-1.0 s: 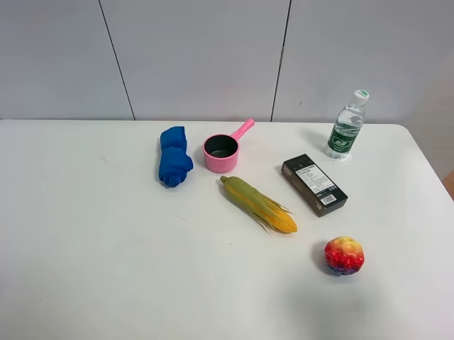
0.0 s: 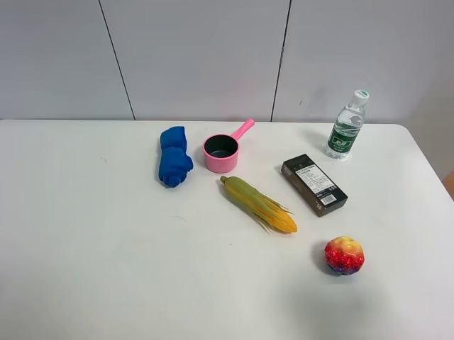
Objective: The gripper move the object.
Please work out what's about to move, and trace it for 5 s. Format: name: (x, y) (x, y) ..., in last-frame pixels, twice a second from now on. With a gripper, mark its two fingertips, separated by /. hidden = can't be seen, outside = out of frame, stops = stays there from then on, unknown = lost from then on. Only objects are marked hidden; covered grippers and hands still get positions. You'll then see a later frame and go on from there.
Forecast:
rolled blue towel: (175, 157) (175, 157) (175, 157) (175, 157) (175, 157) (175, 157) (176, 157) (197, 127) (219, 97) (245, 98) (274, 127)
black robot gripper: outside outside (106, 146)/(106, 140) (143, 138)/(144, 132) (178, 136)/(178, 129) (185, 150)/(182, 141) (189, 161)/(186, 153) (211, 136)/(207, 128) (233, 111)/(229, 104) (257, 115)/(252, 107) (283, 145)/(277, 137)

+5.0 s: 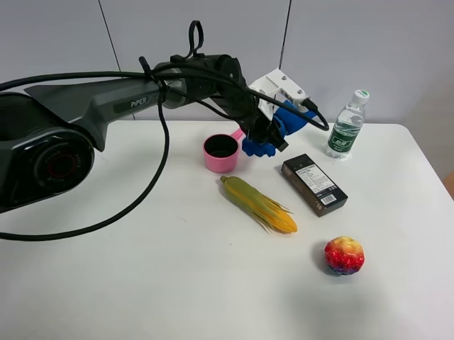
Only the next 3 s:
rolled blue towel: (277, 129) (275, 135) (270, 151) stops
black robot gripper: (285, 147)/(279, 140) (284, 149)/(277, 141) (282, 138)/(271, 128) (267, 93)/(262, 89) outside outside outside

